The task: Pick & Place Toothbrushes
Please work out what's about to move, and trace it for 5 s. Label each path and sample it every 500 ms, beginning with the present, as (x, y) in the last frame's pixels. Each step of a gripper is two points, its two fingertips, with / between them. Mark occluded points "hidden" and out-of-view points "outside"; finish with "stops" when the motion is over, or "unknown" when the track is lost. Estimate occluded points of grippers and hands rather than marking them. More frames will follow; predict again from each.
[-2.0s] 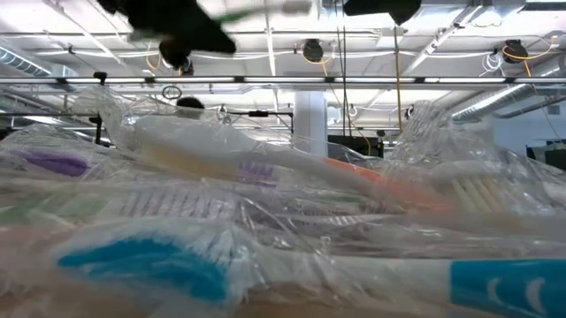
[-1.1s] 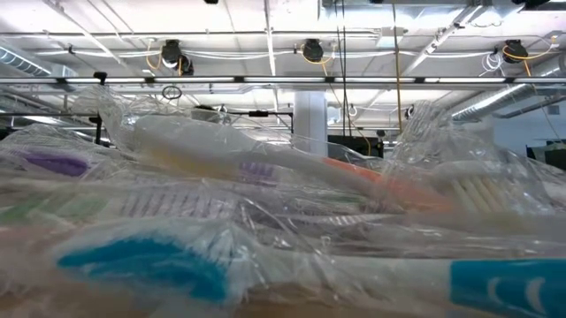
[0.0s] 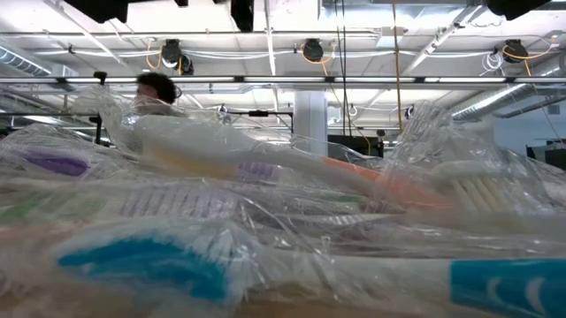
wrapped green and white toothbrush: hidden (251, 4) (252, 5) (265, 13) (305, 20) (346, 54) (373, 85) (390, 106) (399, 134) hidden hidden
robot's left gripper: outside outside outside outside (264, 48)/(264, 39) (264, 55)/(262, 45) (264, 55)/(263, 44) (263, 56)/(263, 43) (266, 72)/(267, 60) (269, 77)/(270, 65) (269, 76)/(270, 64)
robot's right gripper: outside outside outside outside outside (353, 23)/(353, 24) (369, 73)/(370, 73) (385, 97)/(386, 97) (389, 123)/(390, 123) (401, 140)/(402, 140) (397, 141)/(402, 139)

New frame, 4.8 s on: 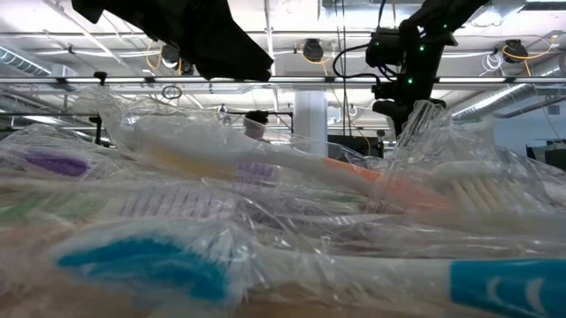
robot's left gripper: (269, 76)/(271, 64) (269, 77)/(270, 65) (259, 93)/(259, 84) (238, 113)/(227, 98) (183, 169)/(160, 163) (176, 207)/(146, 203) (162, 202)/(121, 190) (166, 233)/(141, 233) (182, 190)/(182, 190) (228, 112)/(228, 112) (248, 47)/(248, 46)
robot's right gripper: (400, 141)/(402, 140) (395, 140)/(401, 138) (387, 140)/(394, 139) (356, 125)/(362, 128) (329, 91)/(332, 99) (325, 87)/(328, 94) (326, 104)/(329, 110) (321, 97)/(324, 104) (322, 97)/(325, 104) (322, 97)/(325, 104) (307, 67)/(309, 76)

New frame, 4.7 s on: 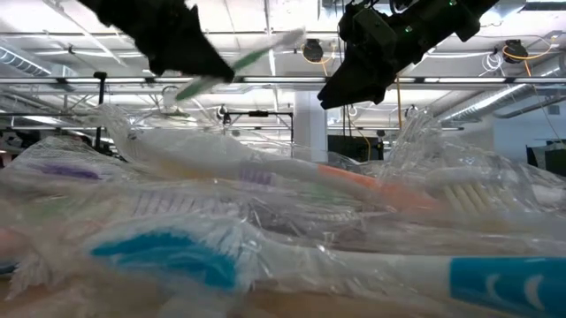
wrapped green and white toothbrush: (237, 65) (243, 50) (249, 35) (256, 19) (286, 34) (316, 49) (344, 66) (370, 86) (387, 102) hidden hidden
robot's left gripper: (234, 75)/(234, 74) (255, 35)/(256, 35) (268, 16)/(268, 14) (268, 16)/(269, 14) (275, 33)/(278, 27) (259, 62)/(262, 58) (256, 62)/(259, 57) stops
robot's right gripper: (322, 97)/(324, 104) (296, 37)/(297, 48) outside/(289, 10) outside outside (315, 17)/(315, 18) (354, 58)/(354, 58) (375, 79)/(375, 79) (381, 98)/(382, 98) (387, 129)/(388, 129) (388, 136)/(391, 135)

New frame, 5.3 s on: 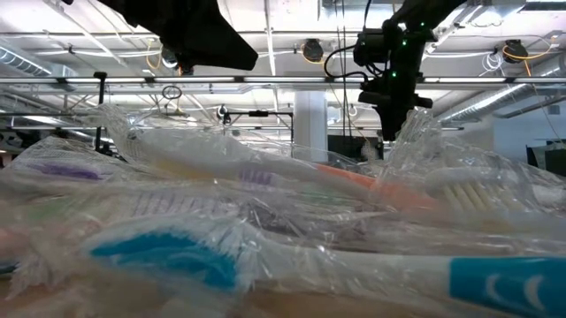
wrapped green and white toothbrush: hidden hidden hidden hidden hidden hidden hidden hidden hidden (203, 79) (224, 66)
robot's left gripper: (254, 65)/(256, 59) (252, 68)/(254, 62) (233, 91)/(233, 82) (188, 123)/(186, 113) (153, 173)/(144, 158) (153, 184)/(143, 163) (136, 223)/(124, 201) (160, 202)/(159, 200) (176, 174)/(176, 174) (206, 77)/(206, 77) (240, 22)/(240, 22)
robot's right gripper: (387, 136)/(392, 135) (383, 137)/(388, 137) (344, 101)/(348, 105) (332, 67)/(333, 76) (331, 72)/(330, 82) (329, 76)/(328, 86) (326, 71)/(325, 81) (325, 71)/(324, 80) (330, 87)/(329, 95) (329, 86)/(329, 94) (311, 54)/(310, 63)

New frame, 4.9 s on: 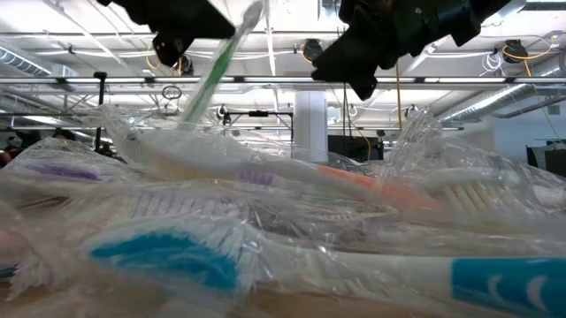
wrapped green and white toothbrush: (220, 67) (238, 63) (256, 59) (268, 66) (275, 72) (286, 78) (302, 87) (348, 90) (373, 110) (392, 127) (403, 141)
robot's left gripper: (233, 31)/(233, 31) (256, 18)/(256, 18) (264, 15)/(264, 15) (266, 17)/(266, 17) (272, 24)/(272, 24) (267, 39)/(269, 33) (237, 94)/(240, 85) (231, 98)/(229, 85) (234, 94)/(232, 81) stops
robot's right gripper: (316, 63)/(315, 72) (302, 17)/(299, 28) (281, 4)/(280, 16) outside/(274, 12) (274, 13)/(274, 14) (275, 24)/(275, 26) (294, 36)/(294, 37) (336, 53)/(337, 54) (361, 84)/(362, 85) (381, 108)/(382, 108) (390, 120)/(391, 120)

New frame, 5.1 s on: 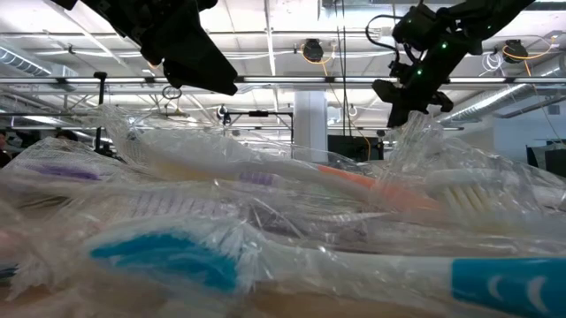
robot's left gripper: (236, 91)/(235, 77) (236, 91)/(235, 77) (236, 91)/(235, 77) (232, 86)/(229, 71) (229, 84)/(225, 67) (227, 84)/(223, 67) (228, 84)/(223, 67) (228, 84)/(223, 68) (235, 76)/(232, 59) stops
robot's right gripper: (389, 121)/(390, 121) (389, 133)/(392, 133) (386, 133)/(396, 133) (367, 121)/(376, 125) (346, 100)/(351, 110) (378, 82)/(374, 99) (453, 128)/(434, 147) (487, 169)/(450, 190) (488, 245)/(453, 249) (481, 242)/(476, 243) (431, 103)/(428, 105)

